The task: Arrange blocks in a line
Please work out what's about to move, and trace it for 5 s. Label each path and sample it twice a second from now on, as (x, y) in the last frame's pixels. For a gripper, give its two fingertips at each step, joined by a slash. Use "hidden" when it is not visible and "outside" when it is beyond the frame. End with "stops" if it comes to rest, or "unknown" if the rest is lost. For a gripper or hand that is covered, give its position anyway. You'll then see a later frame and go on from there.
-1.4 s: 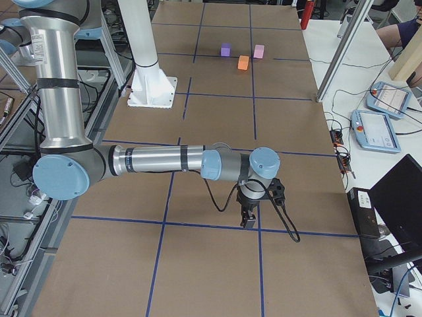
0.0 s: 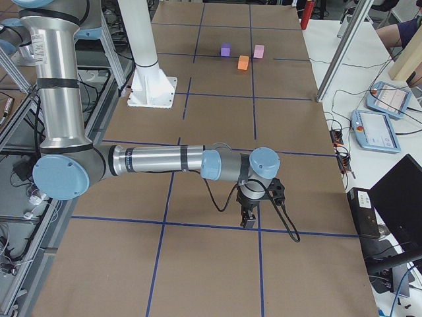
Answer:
orange block: (243, 63) (243, 63) (243, 63) (243, 63) (243, 63) (243, 63) (243, 63) (243, 63) (243, 63) (243, 63) (246, 51)
robot's left gripper: outside/(235, 4) (240, 8)/(238, 12) (241, 25)/(240, 30) (239, 44)/(237, 50) (241, 51)/(240, 57) (241, 54)/(241, 61) (240, 58)/(239, 64) (239, 60)/(239, 66) (239, 61)/(239, 67) (239, 63)/(239, 68) (243, 56)/(243, 60)

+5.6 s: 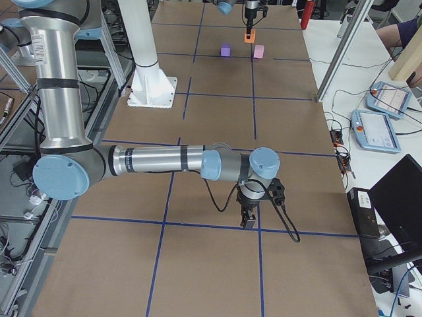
orange block: (250, 36) (247, 38) (245, 41) (244, 45) (243, 49) stops
robot's left gripper: (245, 37)/(244, 41) (241, 39)/(240, 43) (241, 43)/(240, 47) (240, 46)/(239, 50) (238, 49)/(238, 53) (238, 50)/(237, 54) (237, 50)/(237, 54) (237, 51)/(237, 55) (237, 49)/(236, 55) (238, 47)/(237, 54) (240, 44)/(239, 50)

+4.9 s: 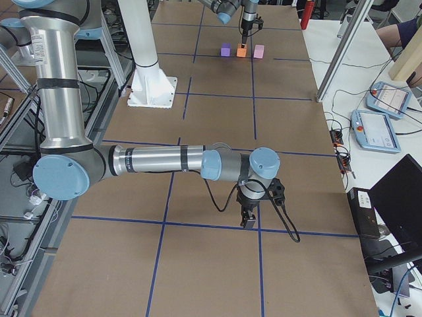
robot's left gripper: (239, 45)/(239, 51) (242, 36)/(242, 43) (243, 24)/(244, 30) (242, 11)/(241, 17) (241, 5)/(238, 10) outside/(237, 4) outside stops

